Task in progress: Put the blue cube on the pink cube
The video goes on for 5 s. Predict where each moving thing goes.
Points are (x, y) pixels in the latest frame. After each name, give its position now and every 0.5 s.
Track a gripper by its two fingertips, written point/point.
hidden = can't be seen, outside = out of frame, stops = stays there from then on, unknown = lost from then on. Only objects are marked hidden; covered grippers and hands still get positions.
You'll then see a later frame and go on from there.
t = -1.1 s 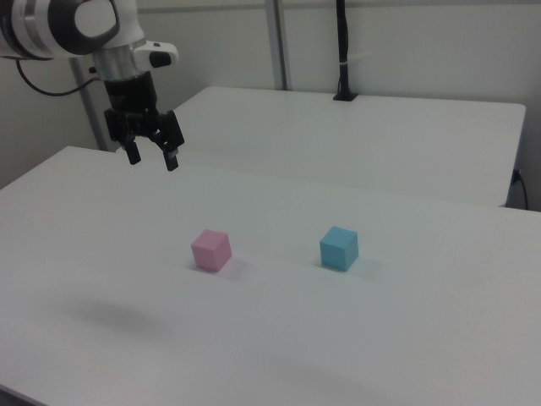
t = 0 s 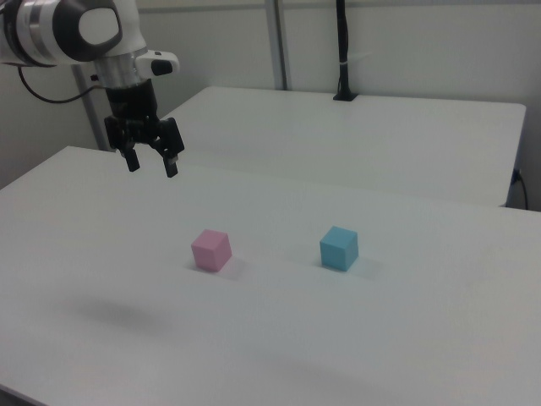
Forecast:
blue cube: (339, 249) (339, 249) (339, 249) (339, 248) (338, 244) (335, 233) (332, 218) (305, 211) (236, 215) (197, 221) (205, 227)
gripper: (173, 176)/(138, 171) (255, 189)/(221, 183) (341, 226)/(308, 219) (364, 251)/(332, 243) (355, 231)/(323, 221) (349, 245)/(316, 236) (346, 245)/(326, 240) (300, 193)/(278, 188) (206, 208)/(184, 205) (212, 223)/(191, 221) (219, 231)/(195, 229)

